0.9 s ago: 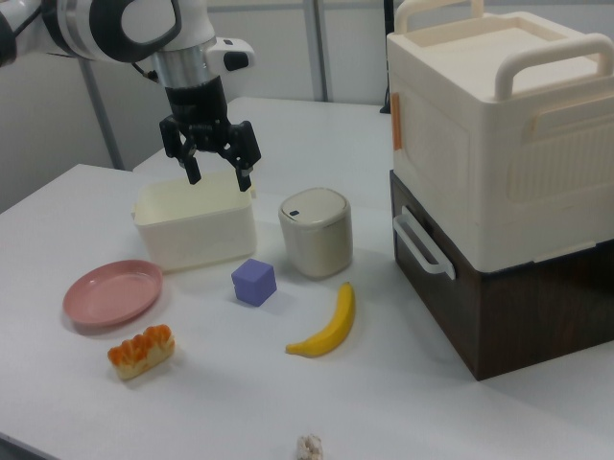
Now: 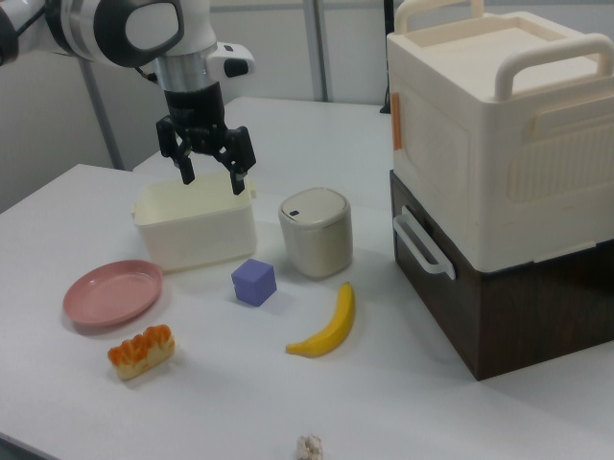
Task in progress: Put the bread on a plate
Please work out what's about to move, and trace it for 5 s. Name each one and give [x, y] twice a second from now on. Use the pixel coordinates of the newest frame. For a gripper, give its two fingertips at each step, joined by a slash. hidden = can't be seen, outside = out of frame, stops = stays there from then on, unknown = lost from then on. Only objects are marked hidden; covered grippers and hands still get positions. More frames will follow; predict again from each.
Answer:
bread with orange topping: [141, 352] [141, 352] [141, 352] [141, 352] [141, 352] [141, 352] [141, 352] [141, 352] [147, 342] [160, 320] [173, 298]
gripper: [239, 193]/[193, 184] [238, 197]/[192, 188] [230, 213]/[185, 203] [205, 249]/[160, 239] [187, 296]/[148, 292] [179, 323]/[139, 324] [165, 314]/[125, 316] [156, 328]/[117, 331] [163, 350]/[125, 356] [155, 354]/[146, 356] [176, 307]/[172, 308]

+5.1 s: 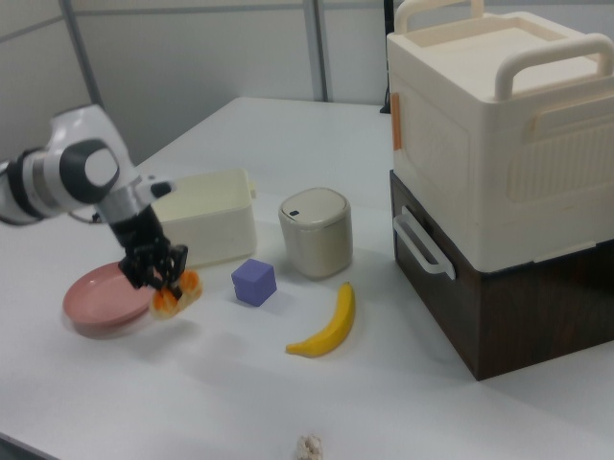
bread with orange topping: [176, 294] [190, 254] [175, 251] [149, 260] [123, 270] [110, 278] [106, 283] [103, 289] stops
gripper: [178, 300]/[173, 300] [194, 251]/[189, 252] [185, 261]/[180, 262] [139, 260]/[134, 261] [112, 272]/[108, 273] [111, 286]/[107, 287] [121, 274]/[95, 281] [136, 249]/[102, 258] [203, 223]/[162, 229] [241, 199]/[201, 186] [250, 188]/[211, 171]

